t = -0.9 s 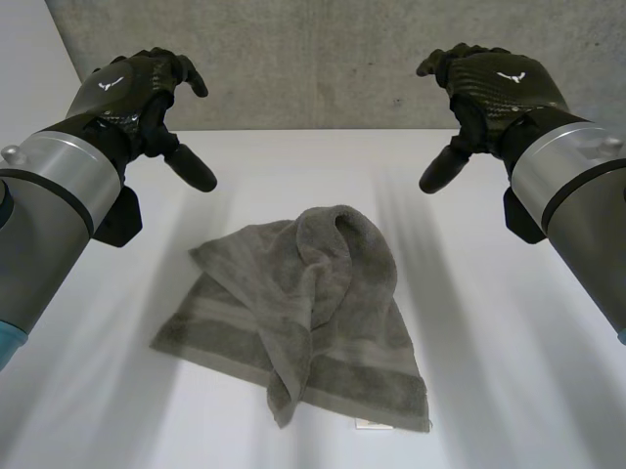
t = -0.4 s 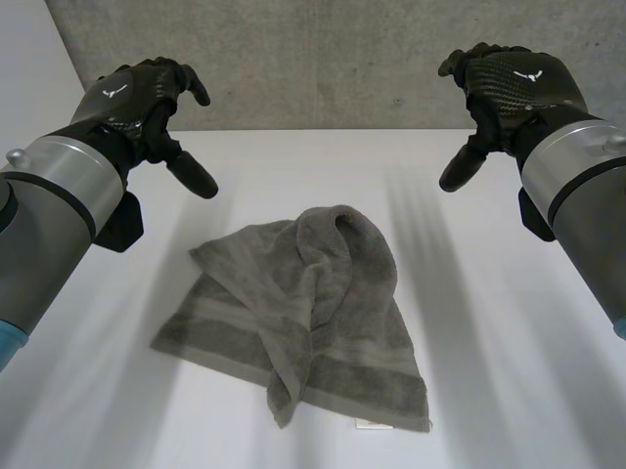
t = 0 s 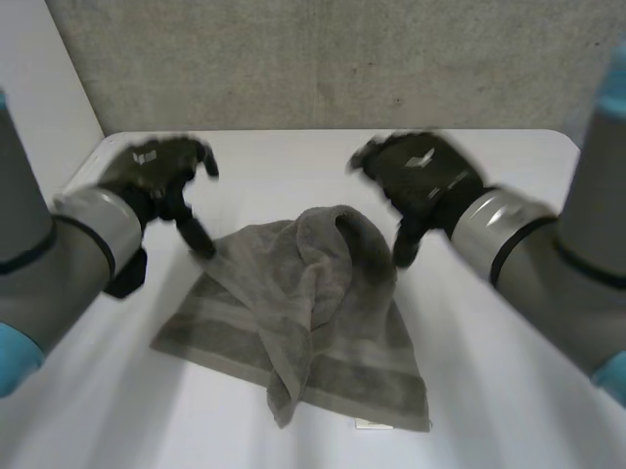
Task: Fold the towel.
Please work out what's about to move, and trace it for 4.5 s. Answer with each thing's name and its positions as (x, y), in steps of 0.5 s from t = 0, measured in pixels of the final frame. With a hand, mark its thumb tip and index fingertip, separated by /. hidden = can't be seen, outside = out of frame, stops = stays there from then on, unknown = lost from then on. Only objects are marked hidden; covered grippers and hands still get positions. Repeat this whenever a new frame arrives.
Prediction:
gray towel: (304, 314) (304, 314) (309, 312) (321, 307) (345, 300) (360, 298) (353, 298) (340, 298) (333, 298) (303, 275)
left hand: (209, 254)/(215, 176) (190, 378)/(204, 305) (194, 362)/(208, 320) (197, 354)/(210, 329) (201, 356)/(215, 326) (214, 333)/(227, 286) (205, 304)/(214, 266) (186, 297)/(191, 276) (179, 294)/(184, 272) (140, 226)/(142, 202)
right hand: (401, 263)/(351, 167) (286, 397)/(256, 366) (350, 304)/(331, 276) (421, 234)/(411, 209) (487, 215)/(480, 182) (508, 225)/(500, 172) (495, 236)/(483, 185) (480, 260)/(460, 207) (460, 262)/(444, 227) (455, 233)/(440, 208)

